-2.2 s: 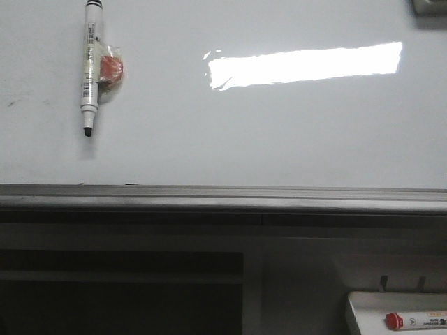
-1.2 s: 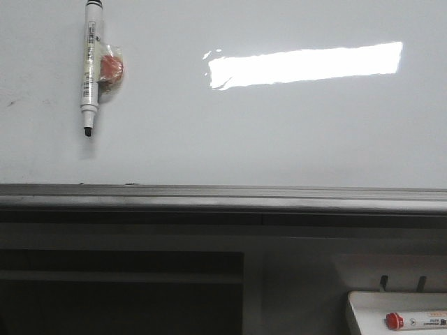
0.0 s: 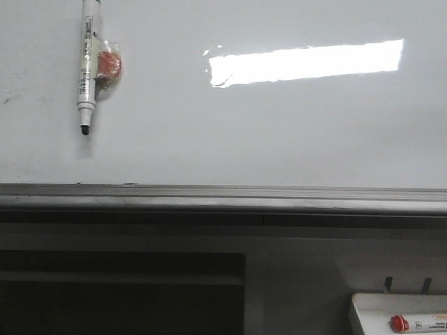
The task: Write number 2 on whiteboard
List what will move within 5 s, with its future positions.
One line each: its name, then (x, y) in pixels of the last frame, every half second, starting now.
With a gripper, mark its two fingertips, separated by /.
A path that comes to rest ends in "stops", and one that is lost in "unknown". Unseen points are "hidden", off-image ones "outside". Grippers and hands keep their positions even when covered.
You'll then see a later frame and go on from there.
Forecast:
black-tipped marker with taped red magnet: (92, 67) (92, 67) (92, 67) (93, 26) (82, 2) (56, 0) (55, 0) (59, 0) hidden hidden hidden
black robot gripper: outside outside (106, 70)/(62, 84) (114, 31)/(84, 32) (90, 15)/(71, 6) (21, 32)/(8, 18) (20, 35)/(7, 21) outside outside outside outside

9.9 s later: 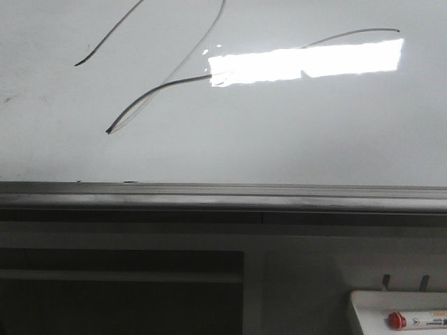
black robot gripper: outside (29, 3)/(8, 7) (42, 7)/(24, 5) (55, 10)/(40, 3) outside outside outside outside outside outside outside

